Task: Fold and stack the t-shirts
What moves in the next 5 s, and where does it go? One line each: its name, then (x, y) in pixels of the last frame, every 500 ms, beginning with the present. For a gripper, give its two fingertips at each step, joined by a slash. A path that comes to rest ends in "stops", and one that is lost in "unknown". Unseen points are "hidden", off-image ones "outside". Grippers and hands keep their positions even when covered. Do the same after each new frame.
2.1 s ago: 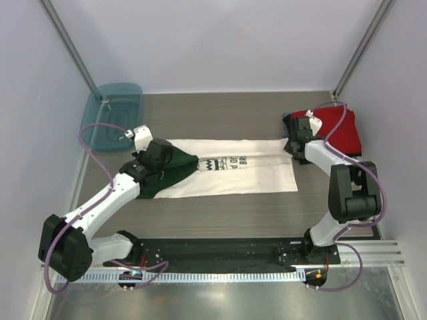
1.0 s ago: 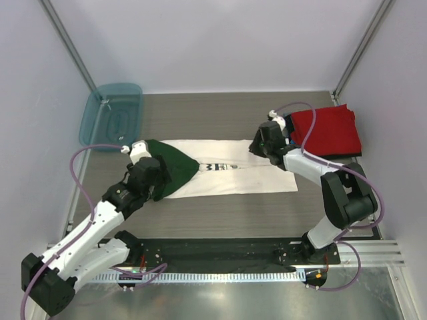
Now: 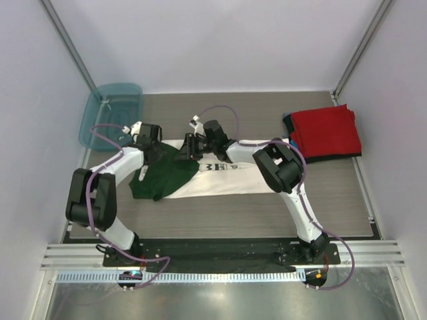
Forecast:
robot's left gripper: (155, 159)/(162, 154) (154, 161)/(161, 157) (154, 161)/(160, 156) (153, 160)/(160, 156) (153, 162)/(160, 158) (149, 180)/(157, 174) (150, 196)/(155, 193) (153, 200)/(158, 197) (153, 200)/(154, 200) (148, 200)/(149, 200) (139, 203)/(149, 194)
robot's right gripper: (175, 160)/(179, 160) (174, 171)/(178, 171) (179, 179)/(182, 179) (200, 203)/(205, 202) (189, 184)/(192, 184) (188, 190)/(190, 190) (187, 190)/(189, 190) (187, 190)/(189, 190) (187, 190)/(189, 190) (187, 190)/(189, 190) (188, 188)/(193, 189)

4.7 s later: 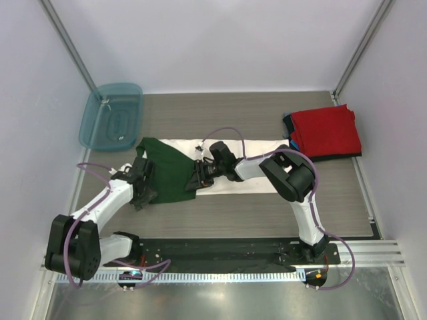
white and green t-shirt: (213, 169) (213, 169) (213, 169) (213, 168) (214, 168) (218, 170) (234, 168) (236, 162) (233, 159) (232, 157) (231, 156)
robot's left gripper: (142, 207)/(151, 199) (136, 193)/(146, 184) (146, 196)/(154, 188) (153, 194)/(160, 186) (156, 188)/(162, 181) (172, 163)/(178, 157) (202, 125)/(210, 121) (194, 113)/(200, 109) (197, 109)/(203, 105) (200, 106)/(206, 101) (190, 110)/(200, 100)
robot's right gripper: (186, 189)/(189, 190) (199, 182)/(206, 182) (263, 169)/(265, 170) (272, 182)/(272, 182) (271, 184)/(271, 184) (240, 208)/(240, 208) (204, 213)/(213, 211) (245, 154)/(254, 156) (263, 178)/(273, 182) (259, 195)/(266, 198) (255, 195)/(267, 199)

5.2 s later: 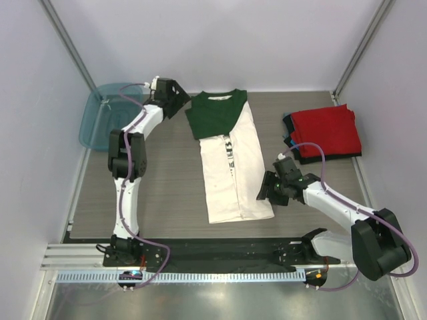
white and green t-shirt: (230, 156) (230, 156) (230, 156) (228, 156) (229, 156) (229, 156) (229, 156) (228, 155) (228, 152) (226, 140) (225, 135)
robot's left gripper: (178, 111)/(191, 99) (185, 146)/(201, 137) (191, 200)/(200, 197) (184, 215)/(194, 211) (194, 221)/(203, 217) (199, 223)/(207, 219) (204, 221)/(210, 219) (208, 221)/(208, 221) (208, 203)/(208, 203) (205, 171)/(205, 171) (201, 150)/(201, 150)
robot's right gripper: (257, 199)/(270, 202) (261, 210)/(271, 212) (269, 215)/(269, 215) (254, 216)/(260, 217) (261, 211)/(272, 213) (267, 215)/(272, 217) (265, 216)/(268, 217) (265, 216)/(265, 216) (264, 200)/(264, 200) (263, 165)/(263, 165) (257, 141)/(257, 141)

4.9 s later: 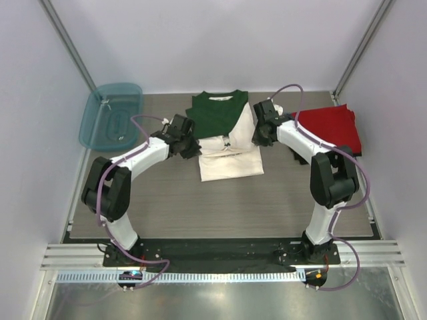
white and green t-shirt: (225, 135) (225, 131) (225, 131) (225, 131) (225, 131) (225, 131) (225, 131) (225, 131) (225, 141) (225, 153) (223, 147)
robot's left gripper: (200, 153)/(200, 153) (202, 140)/(202, 140) (191, 142)/(206, 131) (198, 170)/(208, 164) (201, 174)/(207, 170) (201, 175)/(207, 171) (202, 171)/(206, 169) (207, 168)/(207, 168) (204, 178)/(204, 178) (203, 186)/(203, 186) (201, 170)/(201, 170)
robot's right gripper: (258, 144)/(258, 144) (257, 133)/(257, 133) (252, 127)/(267, 133) (261, 158)/(269, 162) (259, 166)/(266, 169) (260, 164)/(260, 164) (259, 164)/(259, 164) (258, 165)/(258, 165) (261, 172)/(261, 172) (265, 179)/(265, 179) (262, 155)/(262, 155)

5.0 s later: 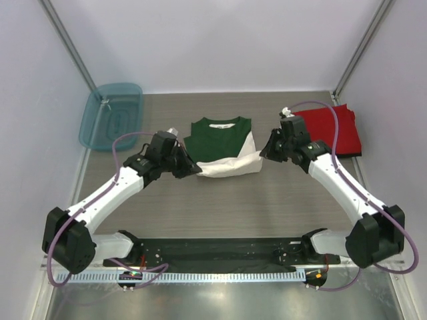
white and green t-shirt: (223, 147) (224, 147) (224, 142) (222, 138) (221, 137) (220, 135) stops
robot's left gripper: (201, 170)/(201, 170) (199, 152)/(200, 152) (197, 138)/(197, 138) (194, 129)/(194, 129) (192, 124)/(192, 124) (182, 125)/(193, 114) (186, 139)/(197, 131) (188, 146)/(198, 140) (189, 144)/(198, 138) (187, 138)/(197, 131) (183, 146)/(195, 139)
robot's right gripper: (262, 154)/(262, 154) (260, 139)/(260, 139) (254, 122)/(254, 122) (249, 113)/(249, 113) (244, 110)/(244, 110) (240, 106)/(253, 111) (244, 130)/(257, 135) (239, 139)/(249, 143) (241, 138)/(253, 142) (257, 128)/(270, 131) (268, 121)/(281, 119)

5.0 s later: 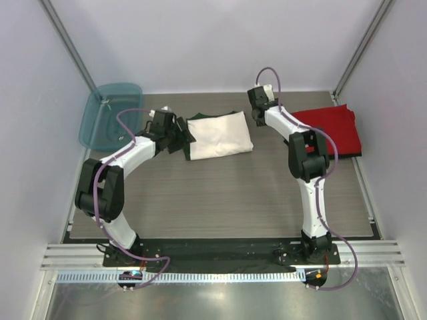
red-topped stack of folded t-shirts: (324, 133) (324, 133) (324, 133) (314, 132) (304, 130) stops
robot's left gripper: (183, 147)/(195, 140) (182, 149)/(194, 142) (182, 149)/(194, 142) (182, 149)/(194, 142) (178, 146)/(193, 138) (178, 143)/(193, 135) (181, 134)/(193, 127) (178, 132)/(190, 125) (177, 123)/(191, 116) (184, 123)/(195, 118) (193, 122)/(193, 121)
robot's right gripper: (268, 123)/(281, 121) (282, 129)/(293, 125) (292, 128)/(292, 128) (270, 129)/(273, 128) (247, 109)/(263, 109) (240, 122)/(254, 128) (235, 120)/(246, 127) (235, 119)/(247, 124) (238, 115)/(251, 120) (233, 115)/(244, 120) (232, 119)/(235, 120)

